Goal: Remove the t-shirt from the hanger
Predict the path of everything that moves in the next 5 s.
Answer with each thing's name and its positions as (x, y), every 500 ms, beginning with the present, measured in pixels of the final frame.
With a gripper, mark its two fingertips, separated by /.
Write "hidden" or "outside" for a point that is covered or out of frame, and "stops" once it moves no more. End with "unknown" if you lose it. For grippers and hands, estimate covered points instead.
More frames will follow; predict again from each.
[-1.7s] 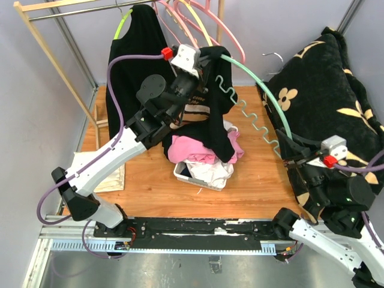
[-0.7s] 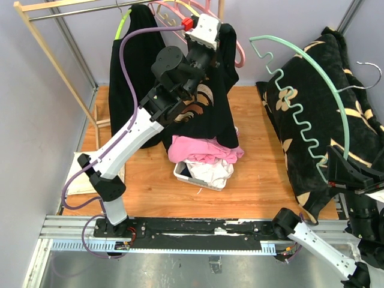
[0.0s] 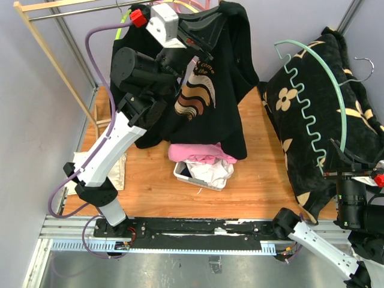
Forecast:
black t-shirt with rainbow print: (210, 86) (209, 94) (218, 119) (213, 136) (212, 147) (213, 152) (214, 154) (213, 154) stops
mint green hanger: (320, 98) (320, 98) (317, 98) (293, 95) (277, 88) (281, 83) (282, 81) (279, 76) (258, 67) (238, 55) (225, 40)
robot's left gripper: (229, 6)/(229, 7) outside (243, 53)/(244, 53) (213, 87)/(213, 87) (200, 118)/(201, 118) (205, 140)/(205, 140) (216, 150)/(216, 150) (215, 151)/(216, 152) (206, 146)/(218, 155) (197, 136)/(213, 148) (182, 135)/(199, 146)
robot's right gripper: (331, 138)/(334, 138) (331, 138)/(334, 138) (328, 137)/(332, 137) (308, 129)/(311, 128) (292, 121)/(295, 120) (296, 118)/(299, 118) (296, 118)/(299, 118) (295, 115)/(298, 115) (277, 102)/(281, 101) (258, 90)/(261, 89) (247, 69)/(250, 68)

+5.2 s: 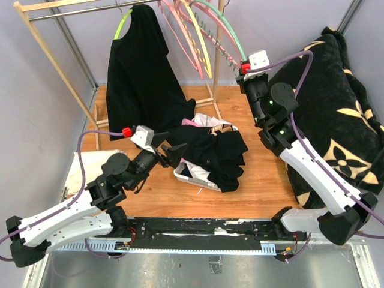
mint green hanger: (219, 33) (211, 23) (203, 17) (200, 19) (201, 27) (202, 31) (203, 31) (205, 31) (207, 30) stops
robot's left gripper: (169, 133)/(187, 143) (162, 133)/(180, 141) (156, 133)/(175, 141) (151, 129)/(170, 137) (138, 111)/(162, 116) (131, 99)/(160, 102) (117, 67)/(148, 66) (93, 32)/(126, 29) (104, 40)/(131, 38) (114, 41)/(128, 41) (120, 41)/(124, 41)
robot's right gripper: (242, 61)/(244, 60) (229, 49)/(231, 48) (220, 41)/(222, 40) (216, 42)/(219, 41) (215, 49)/(225, 45) (236, 45)/(250, 40) (239, 57)/(253, 51) (252, 65)/(267, 59) (252, 71)/(267, 65) stops

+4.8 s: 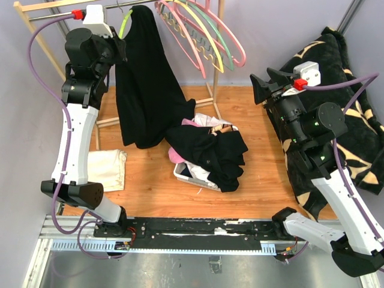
black t-shirt with picture print: (148, 86) (147, 86) (148, 82) (147, 91) (150, 105) (156, 124) (164, 134) (175, 137) (180, 136) (183, 136) (185, 135)
lime green hanger: (131, 25) (134, 26) (130, 19) (133, 32) (144, 56) (162, 87) (183, 105) (199, 114) (203, 111) (207, 112) (209, 109)
robot's left gripper: (120, 41)/(124, 41) (122, 37)/(126, 37) (118, 30)/(122, 30) (116, 46)/(120, 46) (130, 76)/(134, 76) (142, 103)/(146, 105) (160, 121)/(162, 123) (176, 128)/(178, 131) (179, 126)/(182, 129) (184, 128)/(186, 131) (186, 126)/(188, 129)
robot's right gripper: (252, 74)/(266, 68) (251, 75)/(266, 69) (252, 77)/(266, 71) (250, 78)/(264, 72) (247, 80)/(261, 74) (240, 94)/(252, 87) (218, 107)/(227, 100) (206, 111)/(214, 106) (209, 108)/(217, 104) (211, 107)/(217, 105) (211, 110)/(219, 108)

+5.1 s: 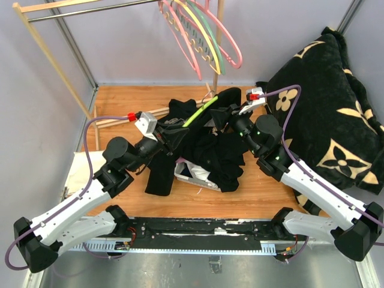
black t-shirt with picture print: (186, 134) (187, 134) (188, 134) (189, 133) (191, 131) (192, 132) (192, 134) (192, 135) (194, 134) (196, 131) (198, 127)
lime green hanger: (209, 108) (210, 108) (210, 108) (211, 108) (210, 105) (214, 107) (218, 112) (220, 114) (222, 111) (228, 105) (230, 99)
robot's left gripper: (186, 125)/(189, 128) (189, 127)/(191, 130) (190, 128)/(193, 131) (192, 121)/(195, 123) (192, 116)/(195, 118) (196, 121)/(199, 123) (200, 127)/(202, 130) (200, 128)/(202, 131) (195, 122)/(202, 132) (185, 130)/(192, 139) (182, 144)/(187, 149)
robot's right gripper: (211, 110)/(218, 108) (210, 108)/(218, 107) (215, 108)/(216, 108) (208, 110)/(209, 109) (201, 118)/(206, 113) (212, 113)/(219, 107) (214, 108)/(219, 105) (216, 106)/(218, 105) (219, 104)/(220, 103) (226, 96)/(227, 96) (232, 85)/(233, 84)

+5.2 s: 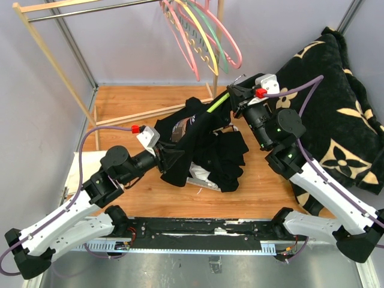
robot's left gripper: (181, 147)/(184, 150) (177, 154)/(183, 160) (178, 159)/(178, 159) (181, 164)/(182, 164) (176, 148)/(185, 155) (183, 142)/(191, 149) (183, 144)/(189, 153) (188, 149)/(194, 157) (186, 154)/(186, 154) (181, 158)/(181, 158) (182, 160)/(182, 160)
robot's right gripper: (229, 84)/(231, 84) (230, 81)/(231, 81) (232, 80)/(233, 80) (237, 77)/(238, 77) stops

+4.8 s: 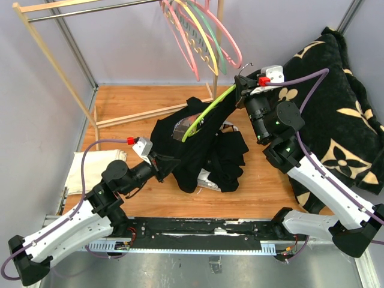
robot's left gripper: (180, 160)/(181, 160) (183, 163)/(184, 163) (179, 159)/(186, 164) (176, 136)/(187, 146) (184, 123)/(195, 135) (195, 115)/(207, 126) (199, 115)/(208, 123) (202, 118)/(206, 121) (202, 120)/(205, 122) stops
robot's right gripper: (238, 74)/(239, 74) (238, 74)/(239, 74) (242, 73)/(244, 73) (244, 76)/(245, 75) (241, 77)/(242, 76) (239, 77)/(240, 77) (234, 79)/(235, 79) (231, 79)/(232, 78) (231, 79)/(232, 79) (231, 79)/(232, 78) (229, 78)/(239, 76)

